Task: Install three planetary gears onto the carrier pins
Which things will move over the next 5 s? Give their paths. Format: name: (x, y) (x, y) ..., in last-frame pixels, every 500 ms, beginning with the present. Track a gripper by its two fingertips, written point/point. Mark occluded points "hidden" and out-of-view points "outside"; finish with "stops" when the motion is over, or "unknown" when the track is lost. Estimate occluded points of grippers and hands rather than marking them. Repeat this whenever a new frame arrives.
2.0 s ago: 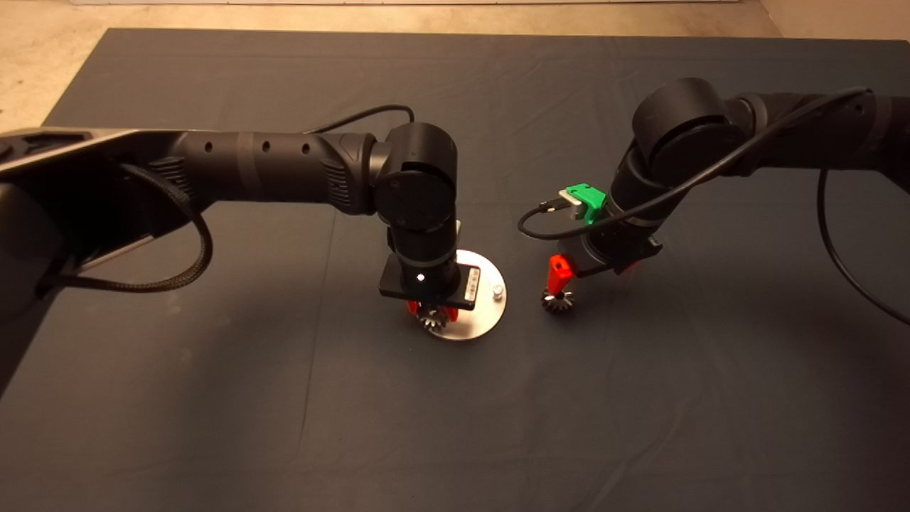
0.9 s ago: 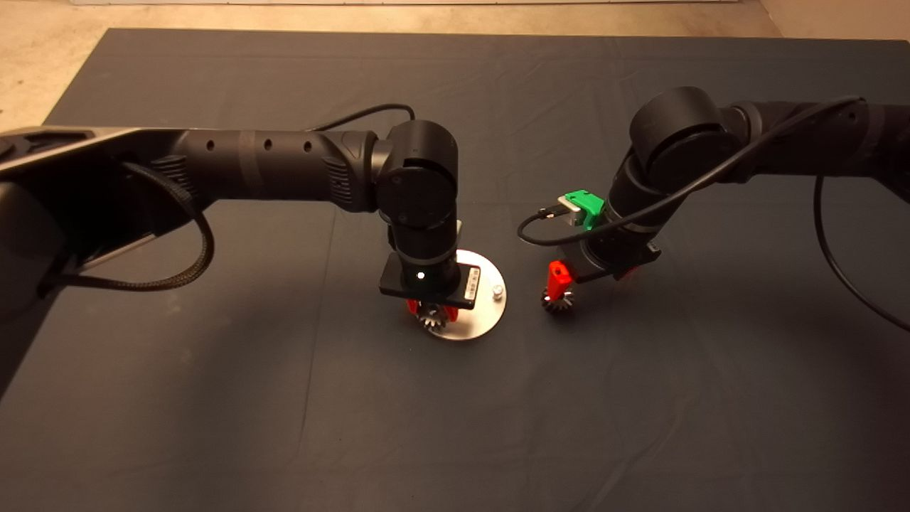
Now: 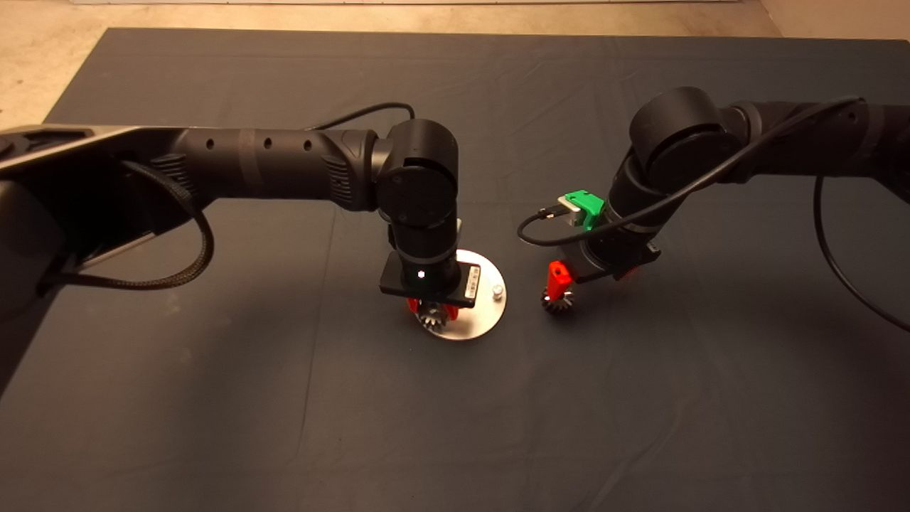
robot's left gripper: (427, 311)/(447, 314) (429, 311)/(448, 313) (431, 313)/(450, 316) (431, 315)/(450, 317) (429, 314)/(452, 317) (427, 297)/(456, 300) (370, 285)/(409, 287) (218, 377)/(266, 368) (181, 422)/(234, 410) (157, 440)/(212, 427) (140, 447)/(197, 434)
robot's right gripper: (556, 294)/(613, 278) (556, 294)/(613, 278) (556, 295)/(613, 279) (556, 296)/(613, 280) (555, 296)/(613, 280) (555, 296)/(613, 280) (553, 300)/(611, 283) (545, 304)/(601, 286) (540, 294)/(594, 275) (540, 297)/(586, 280) (539, 305)/(582, 288)

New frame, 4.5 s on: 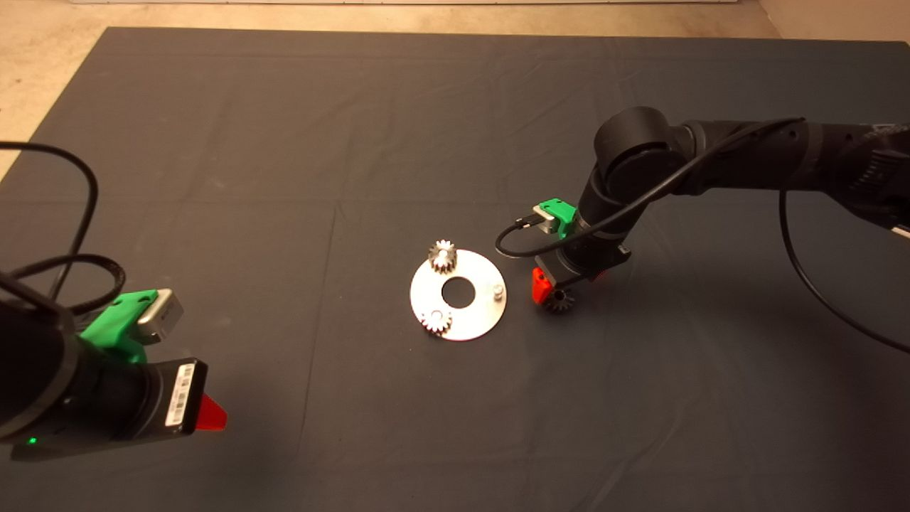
small steel gear: (559, 297) (559, 297) (559, 297) (559, 297) (559, 297) (560, 297) (556, 290) (548, 277) (537, 252) (509, 256) (505, 262)
robot's left gripper: (155, 440)/(211, 427) (139, 448)/(196, 434) (116, 459)/(175, 445) (112, 463)/(171, 449) (111, 465)/(170, 450) (98, 469)/(158, 456) outside/(78, 508) outside outside/(118, 503) (97, 497)/(158, 488) (182, 448)/(237, 445)
robot's right gripper: (540, 298)/(586, 280) (539, 305)/(582, 288) (541, 304)/(579, 289) (543, 307)/(576, 293) (546, 304)/(572, 293) (547, 303)/(569, 294) (546, 302)/(568, 294) (537, 286)/(559, 277) (527, 253)/(549, 243) (499, 258)/(522, 247) (485, 265)/(508, 253)

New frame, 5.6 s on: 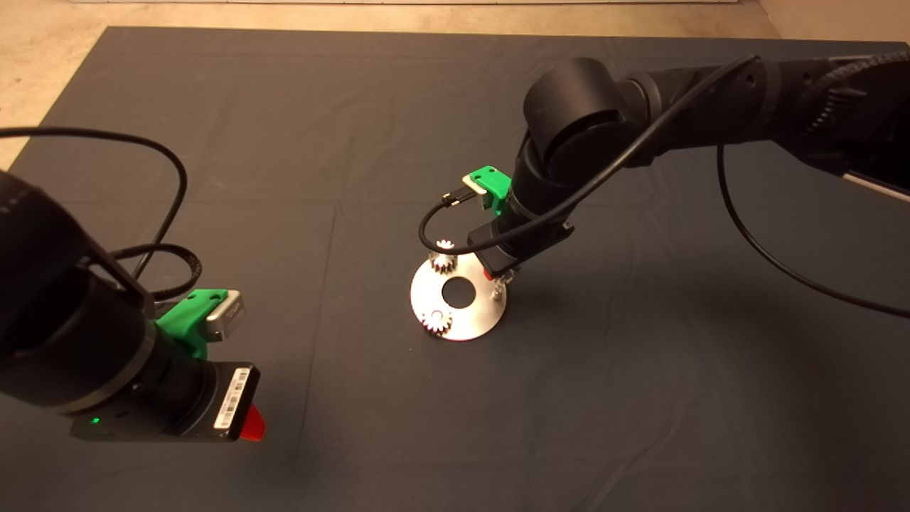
small steel gear: (502, 270) (510, 281) (513, 288) (510, 291) (501, 286) (496, 283) (496, 282) (496, 285) stops
robot's right gripper: (492, 273)/(515, 261) (506, 289)/(528, 278) (505, 293)/(528, 282) (502, 293)/(525, 283) (487, 289)/(510, 279) (485, 286)/(508, 277) (485, 285)/(508, 276) (484, 286)/(507, 277) (484, 290)/(507, 280) stops

